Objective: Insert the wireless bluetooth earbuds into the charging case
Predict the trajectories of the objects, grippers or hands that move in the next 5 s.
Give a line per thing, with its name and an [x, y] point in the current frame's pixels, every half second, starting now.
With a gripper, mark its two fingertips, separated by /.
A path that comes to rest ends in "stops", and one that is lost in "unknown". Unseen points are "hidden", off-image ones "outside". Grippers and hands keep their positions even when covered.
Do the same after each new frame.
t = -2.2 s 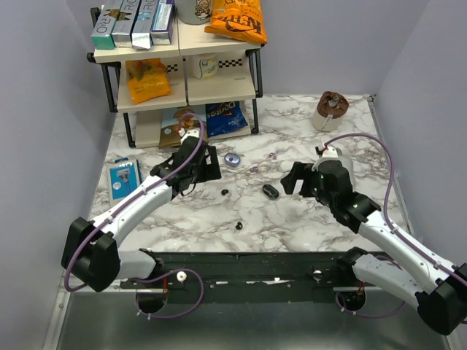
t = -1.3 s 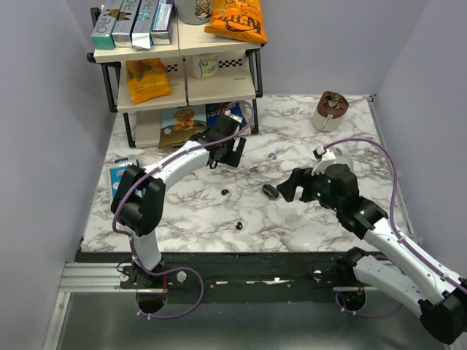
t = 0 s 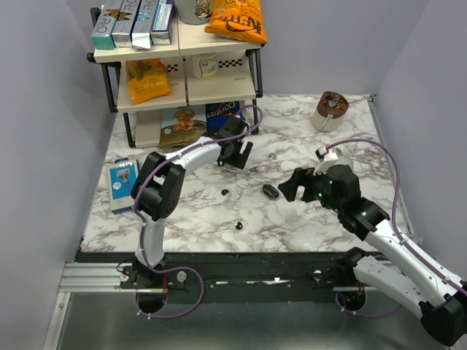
purple earbud charging case: hidden hidden hidden hidden hidden hidden [246, 188] [252, 201] stops
robot's left gripper: [221, 157]/[240, 165] [223, 159]/[242, 167] [223, 157]/[240, 164] [225, 159]/[239, 164] [225, 159]/[239, 164] [223, 150]/[237, 155] [242, 183]/[254, 195] [249, 194]/[260, 210] stops
robot's right gripper: [279, 186]/[299, 182] [280, 187]/[300, 183] [280, 187]/[300, 183] [280, 187]/[300, 183] [281, 186]/[301, 183] [281, 184]/[301, 181] [273, 178]/[292, 173] [263, 198]/[279, 189] [254, 210]/[270, 199] [253, 206]/[269, 196] [252, 203]/[269, 194]

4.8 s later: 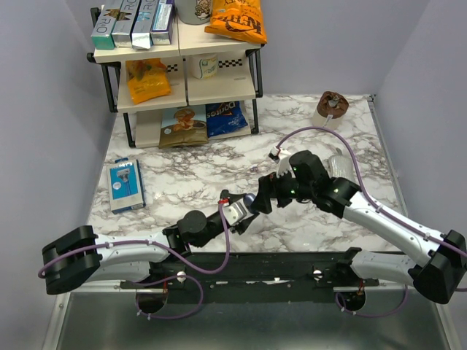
robot's right gripper: [252, 205]/[268, 195] [253, 202]/[270, 193] [255, 199]/[273, 190] [252, 203]/[267, 192] [249, 205]/[265, 193] [250, 203]/[267, 192] [253, 199]/[271, 190] [256, 197]/[274, 189] [258, 197]/[274, 187] [252, 202]/[262, 196] [253, 202]/[258, 199]

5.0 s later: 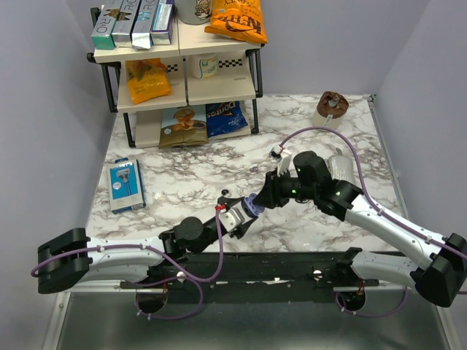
purple earbud charging case: [252, 205] [256, 203] [260, 196] [271, 194] [263, 202] [260, 205] [259, 207] [259, 208] [259, 207] [254, 201] [243, 198]
robot's left gripper: [248, 199]/[259, 216] [249, 197]/[261, 214] [240, 190]/[258, 210] [241, 177]/[253, 200] [259, 197]/[262, 217] [261, 202]/[263, 217] [263, 212]/[264, 221] [263, 209]/[264, 220] [264, 212]/[265, 219] [263, 209]/[264, 217] [246, 201]/[250, 208]
robot's right gripper: [253, 202]/[258, 199] [257, 200]/[260, 197] [263, 190]/[266, 187] [275, 188]/[277, 184] [265, 196]/[267, 191] [260, 199]/[262, 195] [258, 202]/[259, 198] [258, 201]/[259, 197] [258, 202]/[259, 197] [259, 204]/[266, 184] [283, 164]/[291, 164]

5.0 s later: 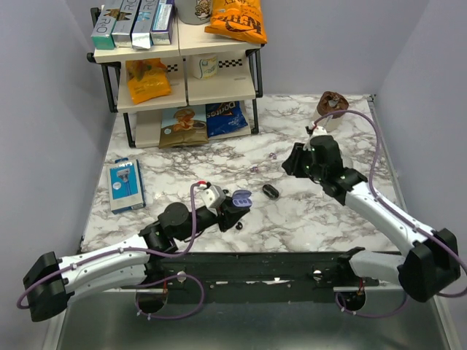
purple earbud charging case: [242, 198] [234, 198] [230, 198] stops
purple earbud: [254, 169] [254, 169] [254, 169] [254, 169] [254, 169] [253, 170] [247, 173] [244, 176] [244, 176] hidden hidden
robot's left gripper: [245, 201]/[250, 207] [237, 200]/[241, 205] [235, 202]/[239, 207] stops
robot's right gripper: [283, 164]/[290, 164] [265, 159]/[274, 159] [253, 163]/[262, 162] [254, 165]/[262, 164] [254, 166]/[260, 166] [254, 167]/[257, 168] [256, 172]/[256, 172] [243, 174]/[250, 174] [242, 178]/[249, 178] [242, 177]/[245, 177] [251, 175]/[253, 174]

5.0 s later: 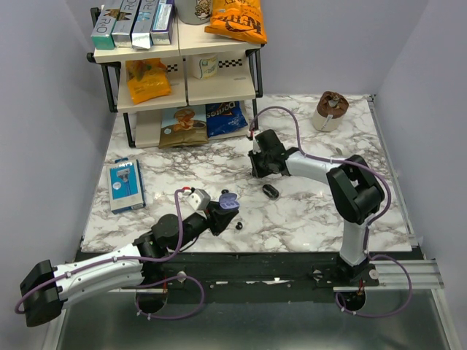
purple earbud charging case: [229, 202] [229, 203] [228, 204] [227, 203] [226, 202] [227, 202] [228, 203] [230, 201] [238, 195] [246, 189] [253, 201]
purple earbud: hidden hidden hidden hidden hidden hidden hidden hidden hidden [276, 192] [271, 201]
robot's left gripper: [234, 205]/[239, 210] [234, 207]/[239, 212] [234, 207]/[239, 212] [233, 206]/[237, 210] [232, 205]/[237, 209] [232, 205]/[237, 210] [233, 206]/[238, 210] [233, 206]/[238, 210] [235, 204]/[240, 208] [247, 191]/[251, 198] [258, 206]/[259, 214]
robot's right gripper: [254, 174]/[255, 173] [262, 170]/[265, 167] [258, 171]/[266, 168] [256, 178]/[264, 182] [258, 172]/[264, 175] [261, 170]/[264, 171] [266, 169]/[266, 169] [274, 163]/[274, 163] [273, 160]/[273, 160] [279, 189]/[279, 189] [284, 201]/[284, 201]

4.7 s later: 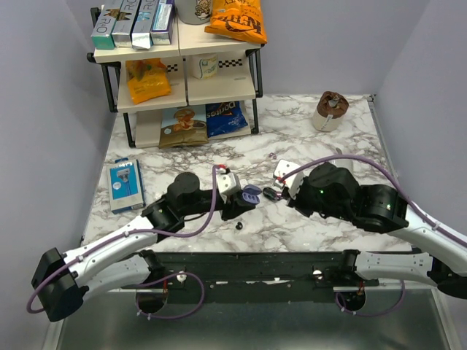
purple earbud charging case: [251, 195] [255, 205] [255, 208] [256, 209] [256, 211] [255, 211] [255, 211] hidden hidden hidden hidden
purple earbud: [279, 195] [266, 205] [265, 207] [263, 210] hidden hidden hidden hidden hidden hidden hidden
robot's left gripper: [254, 198]/[256, 205] [258, 208]/[258, 216] [257, 214]/[256, 222] stops
robot's right gripper: [284, 195]/[284, 195] [281, 206]/[281, 206] [280, 211]/[280, 211] [272, 210]/[272, 210] [265, 211]/[265, 211] [263, 210]/[263, 210] [261, 210]/[261, 210] [260, 212]/[260, 212] [259, 211]/[259, 211] [258, 213]/[259, 209] [256, 215]/[258, 206]

